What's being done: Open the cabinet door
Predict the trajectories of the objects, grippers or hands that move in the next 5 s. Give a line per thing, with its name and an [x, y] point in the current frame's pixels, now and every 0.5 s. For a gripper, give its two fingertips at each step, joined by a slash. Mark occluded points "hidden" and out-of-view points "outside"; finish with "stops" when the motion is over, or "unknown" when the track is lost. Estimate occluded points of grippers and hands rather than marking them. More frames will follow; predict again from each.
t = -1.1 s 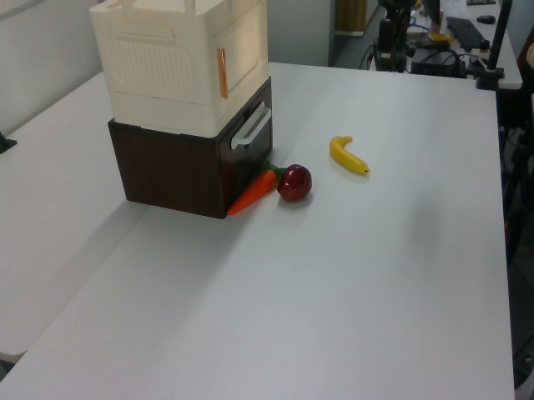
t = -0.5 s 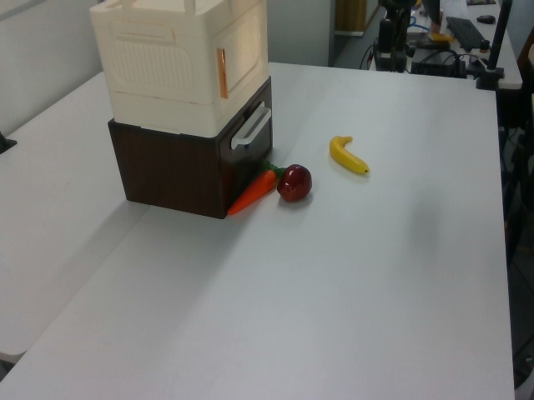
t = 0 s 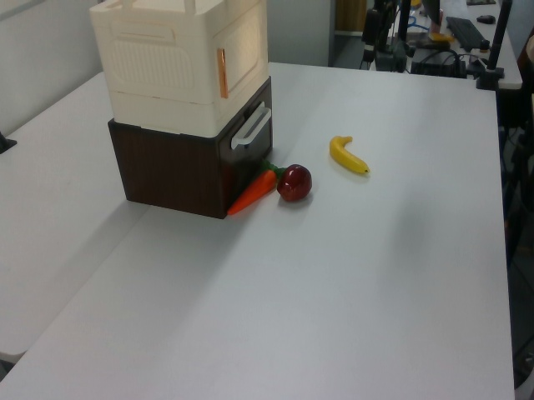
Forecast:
cream cabinet door with copper handle: [239, 54] [239, 54] [239, 54] [239, 54] [239, 54] [239, 54] [239, 54] [240, 54] [246, 54] [255, 55] [263, 55]
gripper: [380, 48]/[368, 61] [347, 41]/[334, 53] [294, 42]/[279, 54] [259, 48]/[244, 64] [239, 67]/[225, 82] [230, 67]/[221, 77] [225, 73]/[223, 76] [226, 73]/[223, 76] [241, 73]/[238, 76] [266, 76]/[255, 84] [297, 67]/[278, 81]

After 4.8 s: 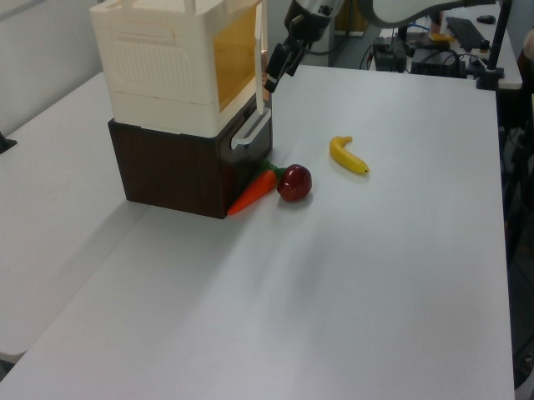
cream cabinet door with copper handle: [260, 55] [266, 55] [270, 54] [273, 54] [278, 53] [288, 51] [305, 44] [315, 35] stops
gripper: [288, 75]/[270, 89] [306, 41]/[286, 54] [283, 3]/[262, 10] [259, 9]/[239, 15] [259, 33]/[239, 42] [257, 47]/[238, 57] [273, 65]/[254, 78] [301, 70]/[283, 85] [345, 76]/[332, 95] [366, 77]/[357, 94] [383, 69]/[373, 85]

